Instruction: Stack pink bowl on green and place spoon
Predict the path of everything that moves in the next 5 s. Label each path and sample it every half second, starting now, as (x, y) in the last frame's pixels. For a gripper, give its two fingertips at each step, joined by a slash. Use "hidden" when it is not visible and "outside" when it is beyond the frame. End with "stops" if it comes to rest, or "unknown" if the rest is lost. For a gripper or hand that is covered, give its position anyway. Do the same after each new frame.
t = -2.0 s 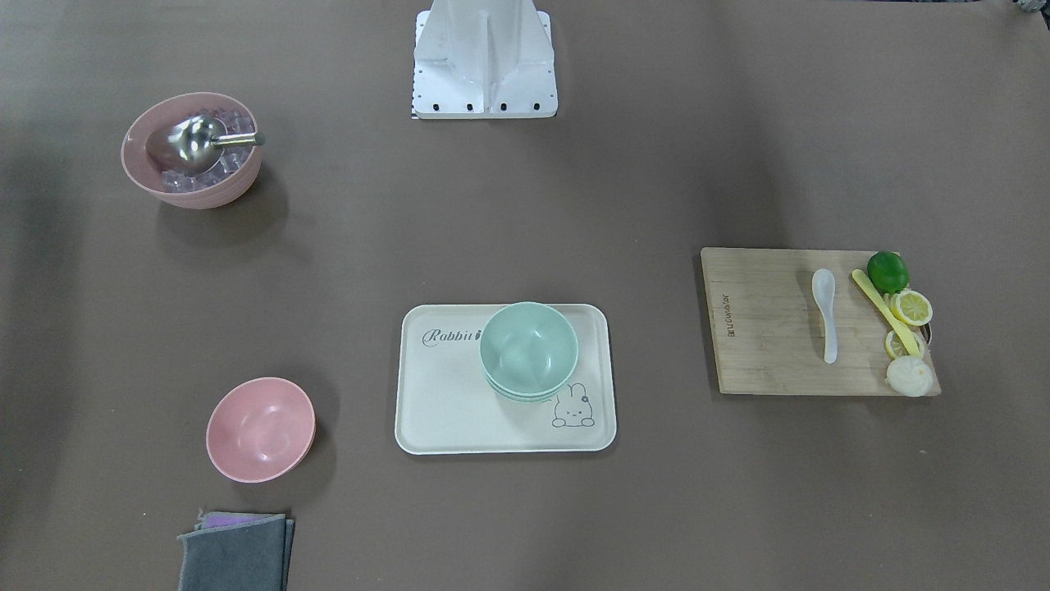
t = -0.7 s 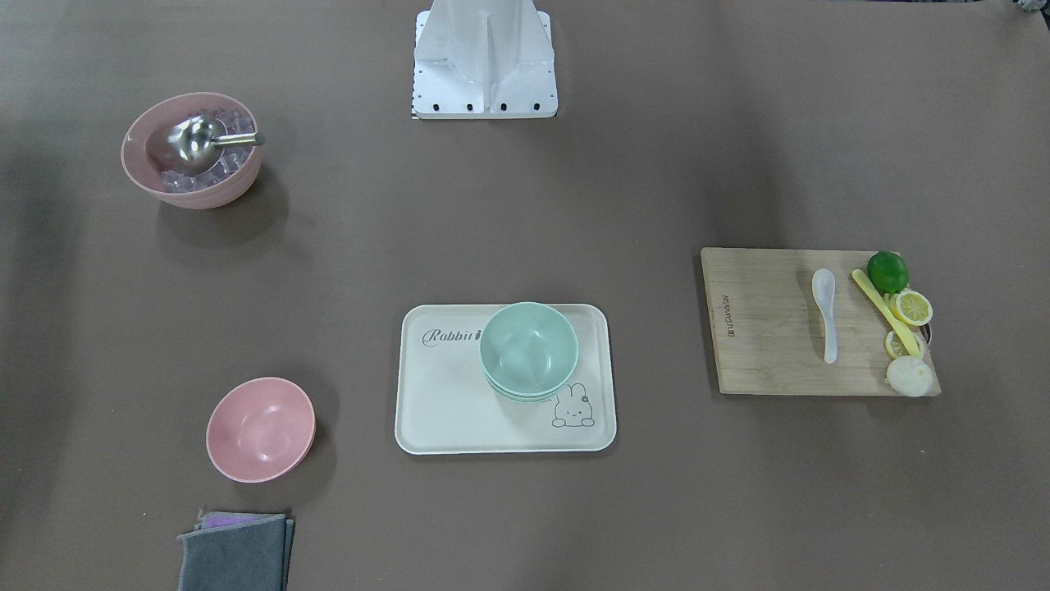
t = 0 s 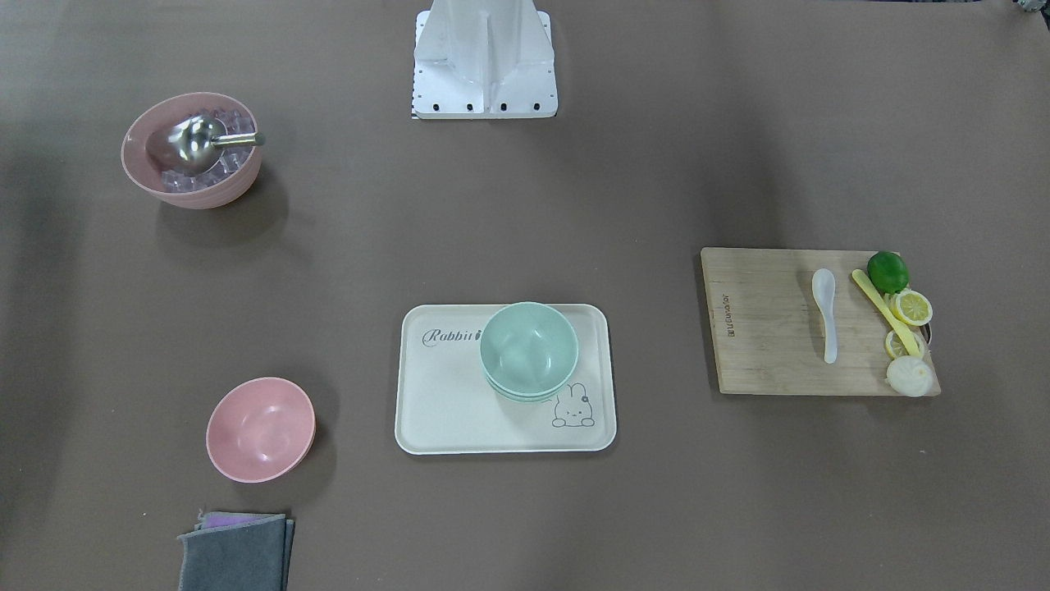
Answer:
robot's left gripper: outside outside outside outside outside outside outside outside outside outside outside/(1002, 320)
robot's right gripper: outside outside outside outside (4, 341)/outside (141, 372)/(66, 384) (206, 397)/(137, 405) (252, 420)/(188, 423) (247, 424)/(206, 424) (218, 426)/(215, 426) (230, 434)/(227, 434)

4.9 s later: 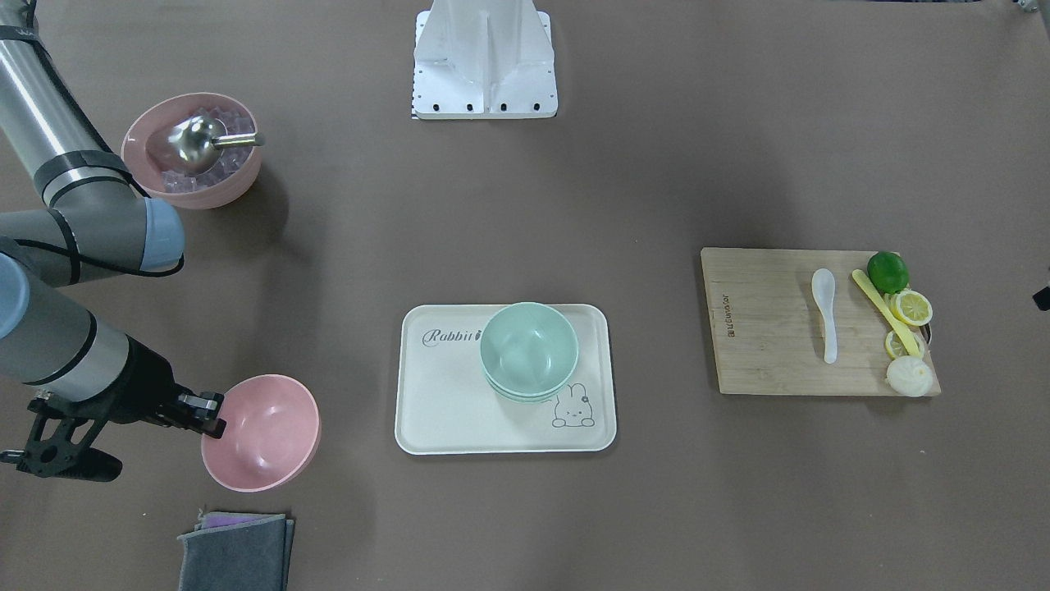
small pink bowl: (261, 433) (285, 438) (310, 443) (318, 444) (321, 443) (323, 442) (330, 437) (350, 426) (447, 378) (509, 346) (525, 338)
white spoon: (825, 312) (825, 312) (825, 312) (824, 312) (823, 312) (822, 312) (822, 296) (816, 281) (774, 285) (749, 291) (747, 300)
robot's left gripper: outside/(1034, 307) (967, 342)/(908, 340) (876, 341)/(820, 340) (844, 336)/(798, 335) (846, 331)/(804, 330) (828, 330)/(804, 328) (819, 322)/(815, 321) (815, 301)/(810, 300) (761, 306)/(757, 306) (747, 319)/(742, 319) (745, 326)/(741, 326)
robot's right gripper: (223, 432)/(220, 432) (249, 439)/(246, 438) (275, 441)/(272, 441) (279, 441)/(276, 441) (282, 440)/(279, 439) (283, 439)/(280, 439) (284, 438)/(281, 437) (304, 427)/(301, 427) (411, 380)/(408, 380) (478, 344)/(475, 344) (493, 339)/(490, 339)

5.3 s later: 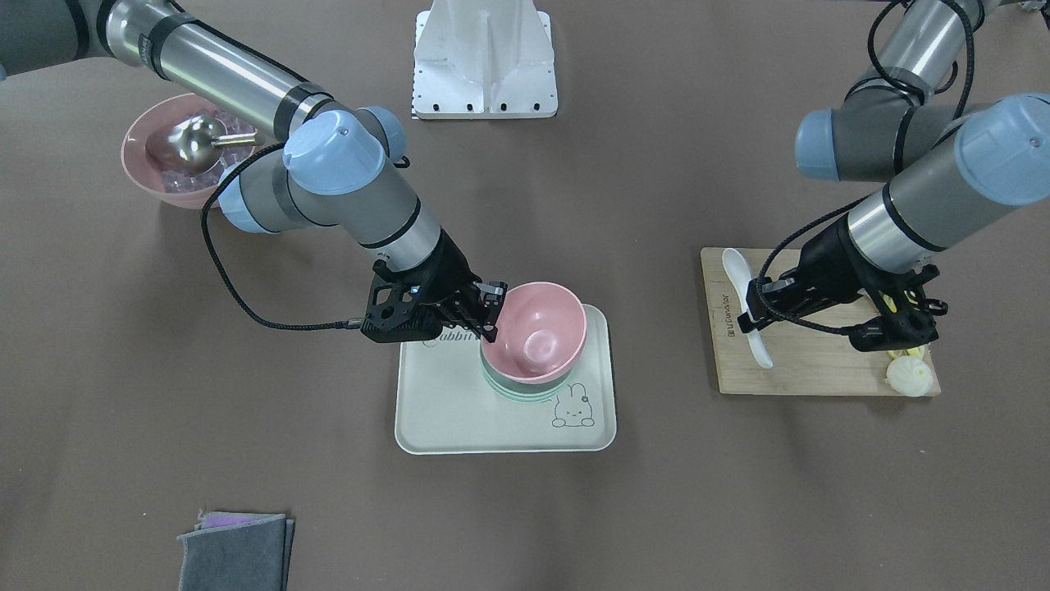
white spoon: (746, 305) (746, 305) (724, 305) (697, 305) (647, 320) (579, 345) (530, 363) stops
robot's left gripper: (745, 327)/(741, 327) (745, 327)/(741, 328) (746, 327)/(742, 327) (723, 326)/(719, 326) (616, 351)/(612, 350) (534, 364)/(529, 363) (532, 370)/(520, 367) (596, 362)/(535, 344) (826, 366)/(759, 356) outside/(1046, 332) outside
robot's right gripper: (495, 340)/(492, 341) (495, 344)/(492, 345) (504, 345)/(477, 347) (478, 367)/(418, 369) (415, 390)/(352, 391) (390, 397)/(327, 397) (387, 398)/(324, 398) (345, 416)/(281, 411) (160, 439)/(81, 439) outside outside

